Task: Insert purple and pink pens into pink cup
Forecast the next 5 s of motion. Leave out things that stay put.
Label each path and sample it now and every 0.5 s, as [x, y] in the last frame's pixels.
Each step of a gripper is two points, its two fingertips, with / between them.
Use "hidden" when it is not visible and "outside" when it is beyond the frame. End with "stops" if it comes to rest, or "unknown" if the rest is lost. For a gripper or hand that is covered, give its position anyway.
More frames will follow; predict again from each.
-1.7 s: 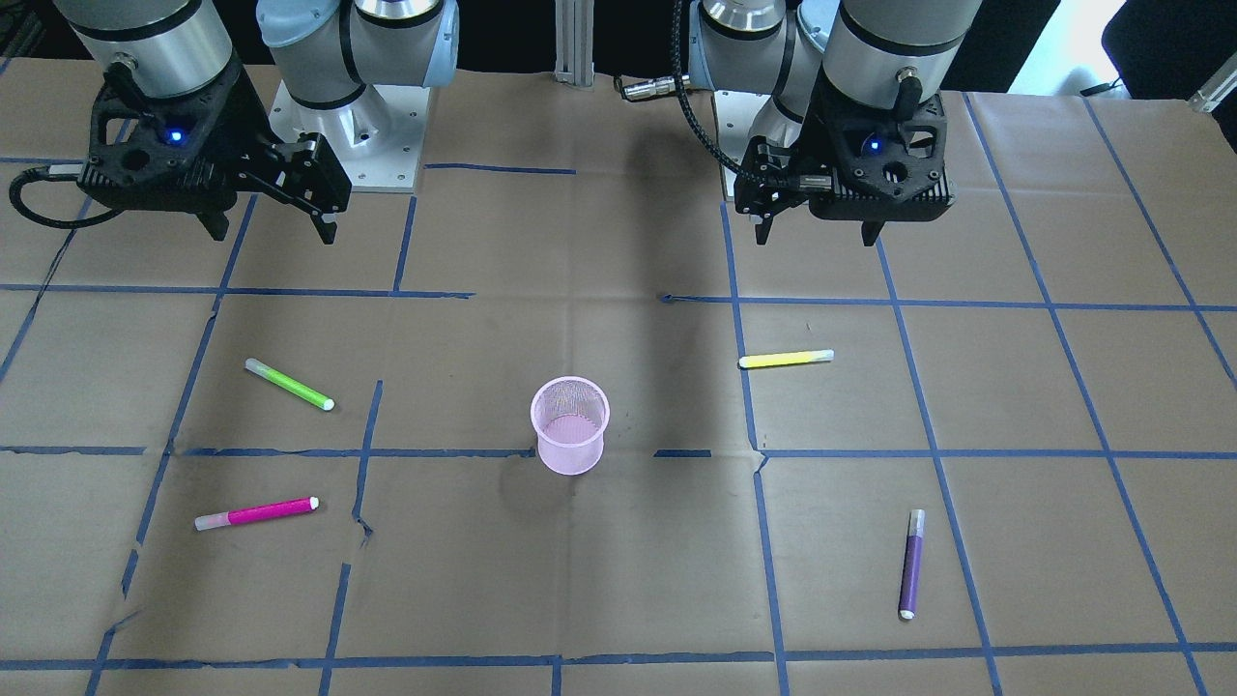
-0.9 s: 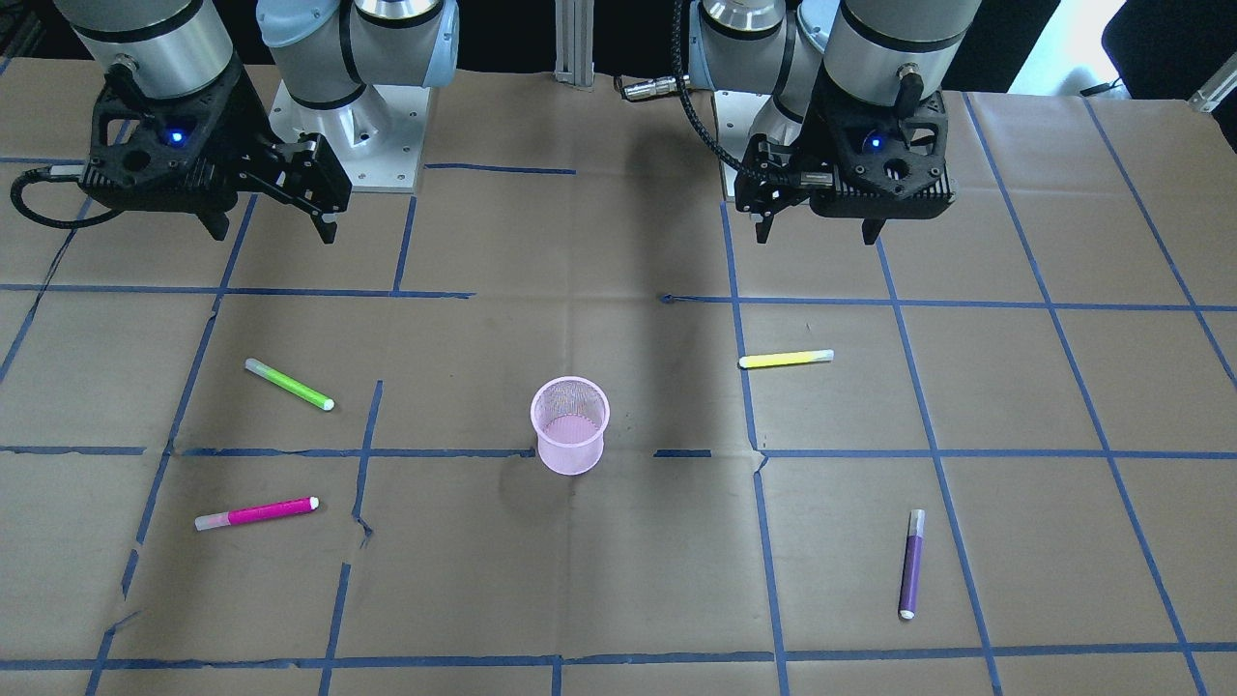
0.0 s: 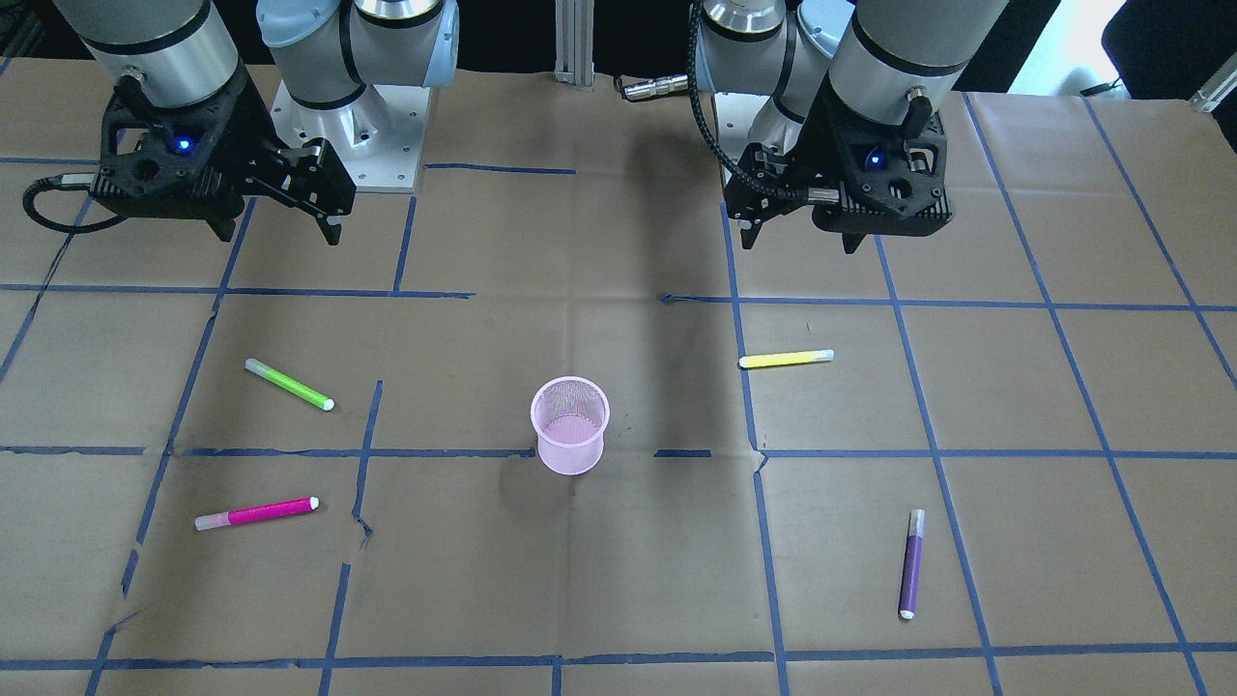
robot's left gripper: [840, 248]/[749, 243] [842, 250]/[750, 245] [863, 283]/[770, 267] [916, 367]/[824, 352] [927, 410]/[838, 395] [918, 491]/[833, 474] [941, 550]/[861, 529] [953, 575]/[880, 551] [949, 586]/[879, 564] [946, 596]/[878, 575] [932, 597]/[876, 579]
robot's right gripper: [335, 239]/[237, 236] [333, 238]/[235, 235] [328, 243]/[229, 241] [238, 258]/[133, 268] [152, 280]/[42, 327] [145, 299]/[63, 370] [193, 328]/[145, 403] [224, 393]/[193, 466] [221, 442]/[197, 515] [250, 479]/[230, 550] [266, 488]/[249, 558]

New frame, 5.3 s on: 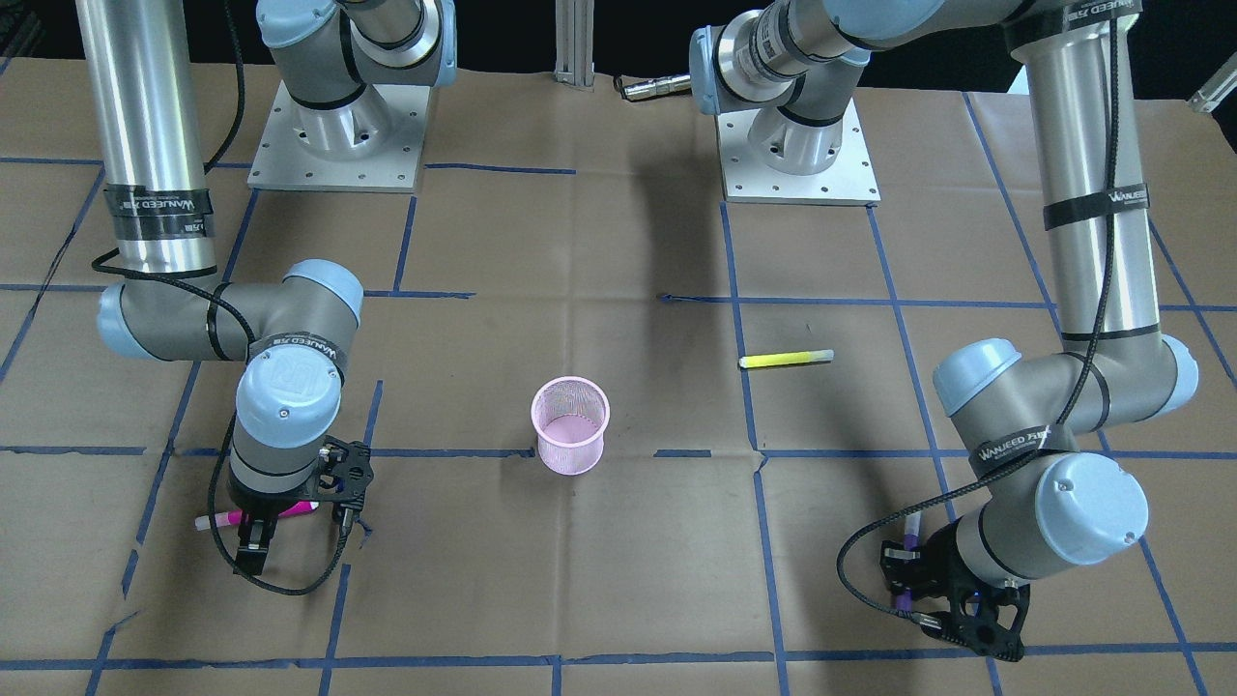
purple pen: [908, 565] [908, 563] [901, 526] [892, 447] [881, 353] [866, 292] [843, 274] [820, 255] [810, 247] [807, 252] [801, 267]
pink pen: [257, 514] [257, 514] [257, 514] [257, 515] [257, 516] [251, 513] [238, 507] [224, 500] [216, 478] [221, 436] [239, 379]
robot's left gripper: [913, 593]/[889, 585] [909, 593]/[896, 588] [906, 563]/[892, 558] [886, 478]/[871, 473] [878, 354]/[861, 350] [882, 296]/[864, 294] [851, 282]/[834, 279] [819, 272]/[802, 271] [816, 268]/[799, 267] [817, 268]/[800, 267] [815, 280]/[798, 278]
robot's right gripper: [266, 491]/[250, 561] [265, 491]/[249, 562] [260, 502]/[248, 554] [264, 498]/[254, 545] [256, 504]/[248, 535] [251, 512]/[248, 527] [252, 513]/[249, 526] [233, 509]/[230, 522] [205, 481]/[200, 495] [220, 442]/[214, 456] [256, 395]/[250, 409]

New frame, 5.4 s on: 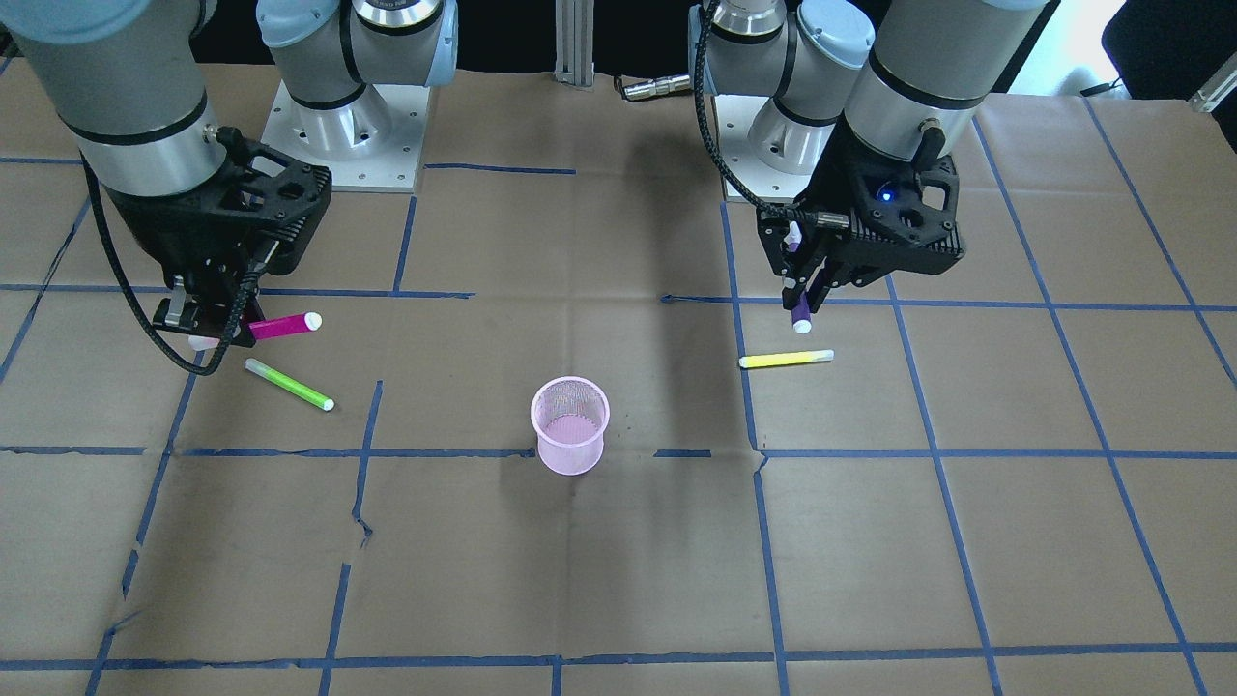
purple pen: [796, 280] [787, 286] [777, 292] [763, 303] [737, 315] [677, 326] [620, 349] [579, 392] [574, 404] [570, 415] [566, 424]
pink pen: [255, 331] [263, 309] [271, 288] stops
robot's left gripper: [805, 306]/[788, 303] [793, 317]/[776, 312] [781, 319]/[765, 312] [758, 330]/[744, 322] [731, 342]/[717, 333] [673, 354]/[659, 343] [596, 371]/[584, 359] [555, 423]/[543, 411] [552, 438]/[541, 427] [552, 435]/[541, 425] [575, 451]/[531, 411]
robot's right gripper: [257, 333]/[249, 348] [273, 295]/[265, 310] [277, 286]/[270, 301] [277, 286]/[269, 301] [275, 289]/[267, 304] stops

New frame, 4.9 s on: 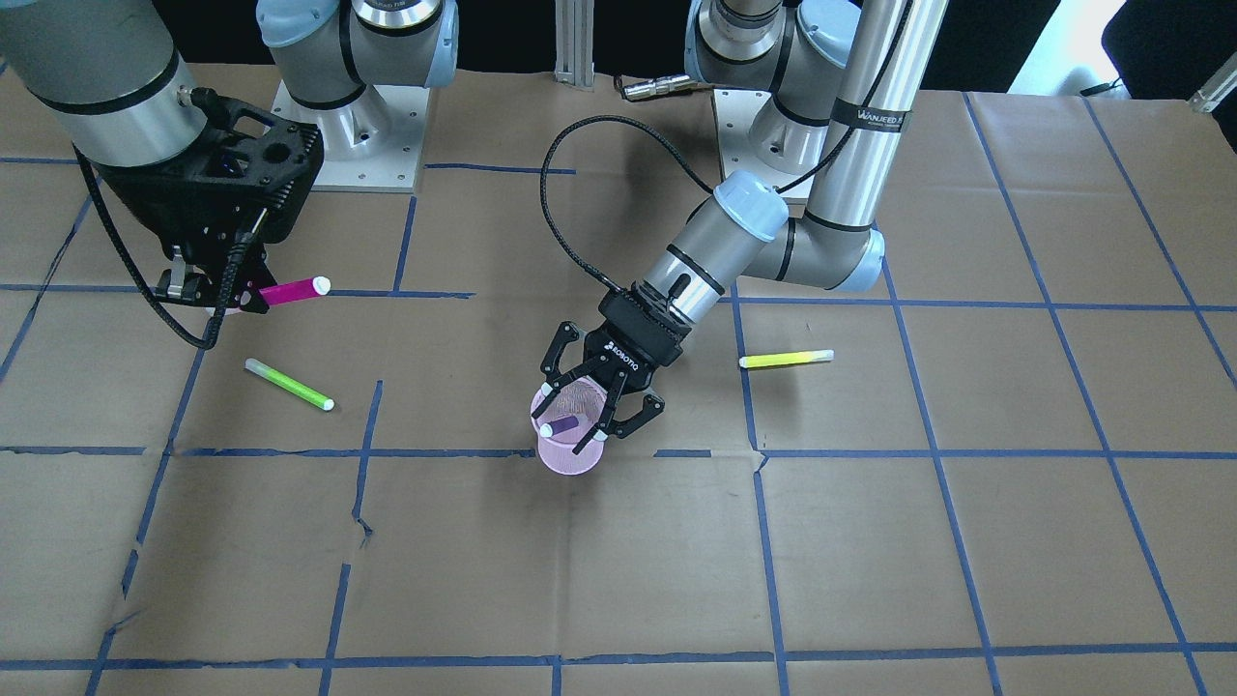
pink pen: [267, 296] [267, 296] [268, 298] [271, 301] [288, 322] [347, 378] [445, 385] [543, 391] [612, 395] [608, 392] [599, 398]
robot's left gripper: [565, 447]/[535, 420] [590, 452]/[528, 398] [606, 436]/[534, 382] [657, 413]/[563, 363] [763, 345]/[663, 315] [855, 245]/[761, 233] [864, 239]/[771, 231] stops
robot's right gripper: [268, 294]/[261, 309] [268, 293]/[261, 308] [268, 293]/[261, 308] [270, 294]/[263, 309] [294, 326]/[286, 341] [372, 383]/[365, 398] [499, 395]/[492, 409] [601, 404]/[595, 417] [626, 388]/[620, 401] [621, 384]/[615, 396] [605, 385]/[599, 397]

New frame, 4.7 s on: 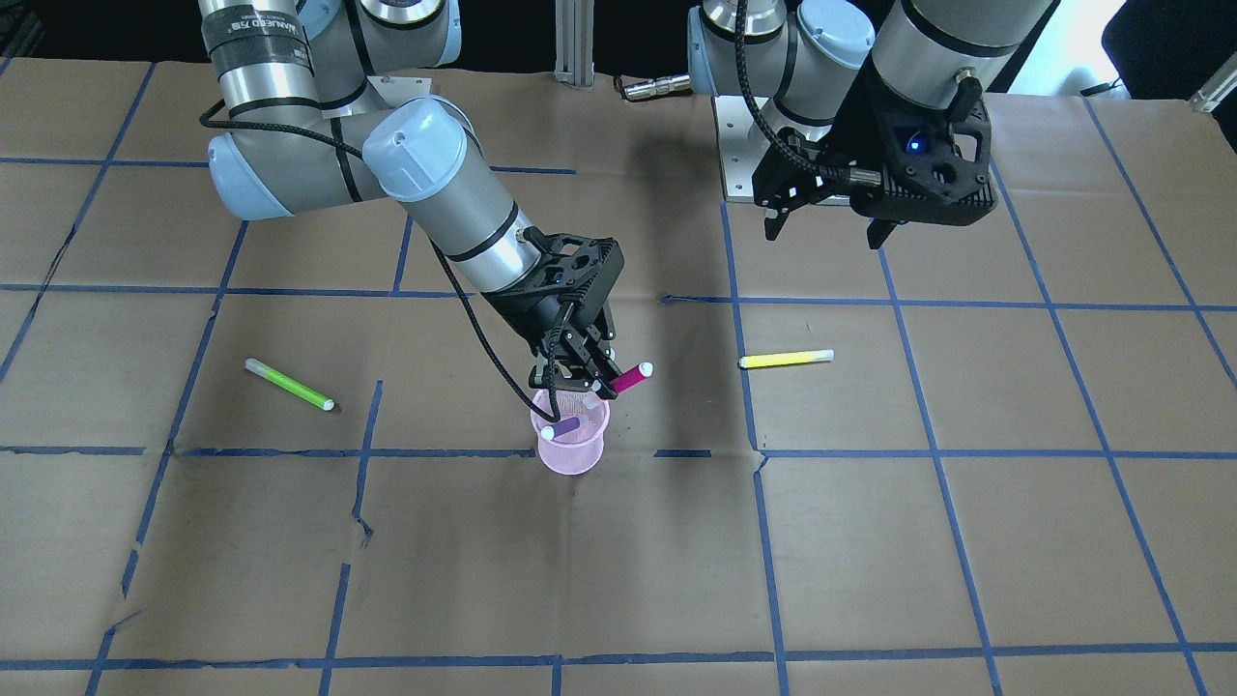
pink pen: [607, 391] [593, 403] [578, 416] stops
robot's right gripper: [615, 385]/[610, 397] [602, 385]/[596, 396] [605, 374]/[588, 407] [603, 358]/[561, 421] [525, 362]/[462, 424] [351, 341]/[260, 383] [341, 305]/[249, 315] [361, 284]/[267, 282] [310, 252]/[208, 240] [305, 264]/[203, 247] [305, 269]/[203, 253]

